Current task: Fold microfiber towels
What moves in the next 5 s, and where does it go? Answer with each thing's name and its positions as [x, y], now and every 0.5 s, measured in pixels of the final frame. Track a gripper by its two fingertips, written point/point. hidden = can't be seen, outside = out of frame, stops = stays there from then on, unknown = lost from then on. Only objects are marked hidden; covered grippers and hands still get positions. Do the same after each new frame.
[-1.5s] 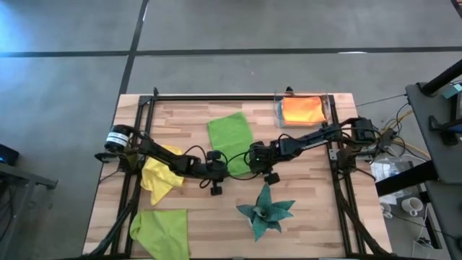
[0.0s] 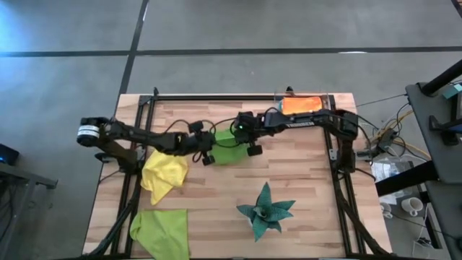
green microfiber towel: [230, 147] [230, 145] [230, 144] [231, 142] [231, 142] [231, 142] [231, 142] [231, 142] [231, 142] [235, 137] [254, 120]
robot's left gripper: [214, 141]/[214, 141] [214, 141]/[214, 141] [212, 136]/[212, 136] [209, 125]/[212, 131] [217, 142]/[218, 148] [218, 141]/[219, 148] [214, 143]/[215, 149] [216, 142]/[217, 149] [216, 142]/[218, 148] [216, 133]/[218, 140] [215, 135]/[218, 141]
robot's right gripper: [243, 136]/[243, 136] [239, 131]/[239, 131] [238, 127]/[237, 125] [241, 131]/[240, 125] [246, 146]/[245, 140] [245, 133]/[251, 124] [238, 136]/[247, 131] [238, 139]/[245, 136] [236, 139]/[239, 138] [241, 131]/[241, 131] [259, 106]/[259, 106]

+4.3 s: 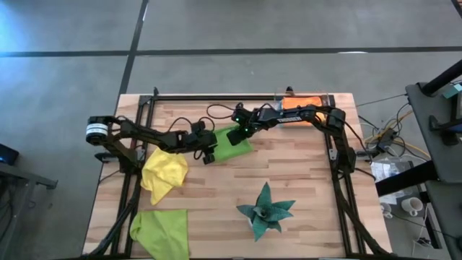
green microfiber towel: [231, 142] [243, 128] [269, 108] [283, 102] [289, 98] [298, 103] [302, 105] [306, 106] stops
robot's right gripper: [238, 137]/[238, 137] [248, 117]/[248, 117] [275, 99]/[275, 99] [295, 93]/[295, 93] [304, 93]/[304, 93] [314, 99]/[314, 99] [316, 101]/[316, 101] [317, 96]/[323, 91] [285, 107]/[292, 103] [283, 112]/[290, 109] [285, 116]/[290, 115]

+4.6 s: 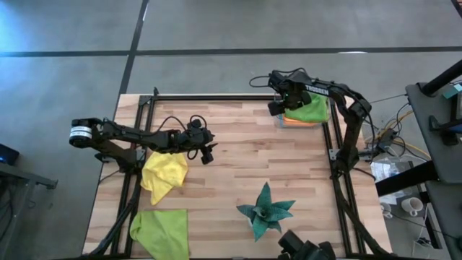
robot's right gripper: [283, 113]/[291, 110] [286, 116]/[290, 115] [291, 112]/[291, 112] [289, 118]/[290, 118] [288, 104]/[296, 101] [286, 99]/[290, 98] [283, 101]/[286, 101] [289, 92]/[292, 91] [284, 101]/[284, 101] [282, 101]/[282, 101] [309, 98]/[309, 98]

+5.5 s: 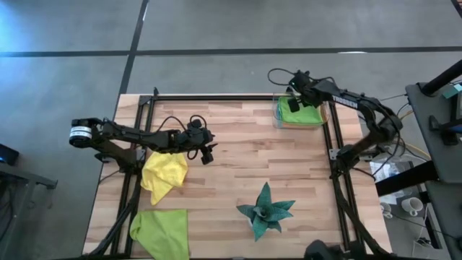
robot's left gripper: [215, 136]/[217, 143] [215, 136]/[217, 143] [215, 136]/[217, 143] [215, 136]/[217, 143] [215, 136]/[217, 143] [212, 143]/[214, 151] [195, 180]/[194, 187] [176, 167]/[178, 172] [178, 159]/[177, 164] [179, 154]/[178, 164] [186, 151]/[186, 151]
robot's right gripper: [308, 100]/[308, 100] [313, 107]/[313, 107] [315, 103]/[315, 103] [318, 101]/[318, 101] [315, 95]/[315, 95] [281, 83]/[281, 83] [247, 117]/[247, 117] [224, 152]/[225, 148] [222, 171]/[224, 163] stops

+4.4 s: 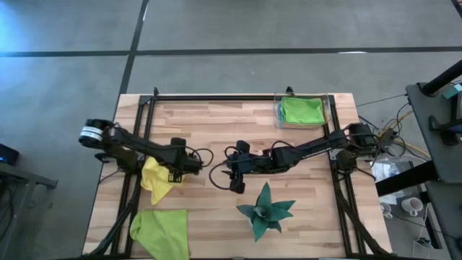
yellow microfiber towel: [162, 173] [169, 170] [176, 166] [182, 164] [182, 166] [186, 160] [190, 152] [193, 151] [206, 141] [219, 132] [219, 90]
robot's left gripper: [180, 155]/[179, 164] [184, 155]/[184, 156] [190, 136]/[190, 136] [188, 136]/[188, 136] [188, 151]/[188, 151] [188, 126]/[188, 126] [189, 126]/[189, 126] [186, 128]/[186, 128] [187, 128]/[187, 128] [191, 112]/[191, 112] [188, 76]/[188, 76]
robot's right gripper: [222, 171]/[223, 163] [223, 171]/[224, 163] [223, 166]/[225, 156] [209, 167]/[208, 156] [204, 163]/[201, 153] [214, 172]/[209, 163] [209, 162]/[207, 154] [214, 158]/[213, 154] [227, 144]/[227, 144] [245, 112]/[245, 112] [254, 70]/[254, 70]

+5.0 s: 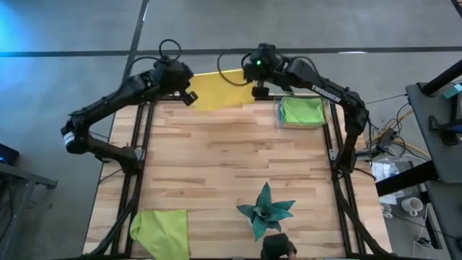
yellow microfiber towel: [219, 90] [223, 116] [227, 143] [229, 151] [230, 148] [230, 146] [230, 144] [230, 143] [230, 142] [230, 142] [231, 147]
robot's left gripper: [188, 76]/[188, 76] [197, 124]/[197, 124] [198, 170]/[198, 170] [203, 155]/[203, 155] [206, 145]/[206, 145] [209, 140]/[209, 140] [207, 136]/[207, 136] [202, 136]/[202, 136] [204, 129]/[205, 131] [206, 133]/[208, 138] [214, 160]/[214, 165]
robot's right gripper: [254, 70]/[254, 70] [259, 118]/[259, 118] [260, 168]/[260, 168] [261, 159]/[261, 159] [258, 145]/[258, 145] [259, 144]/[259, 144] [259, 137]/[259, 137] [257, 133]/[257, 133] [257, 131]/[257, 128] [247, 143]/[249, 136] [259, 134]/[259, 128]

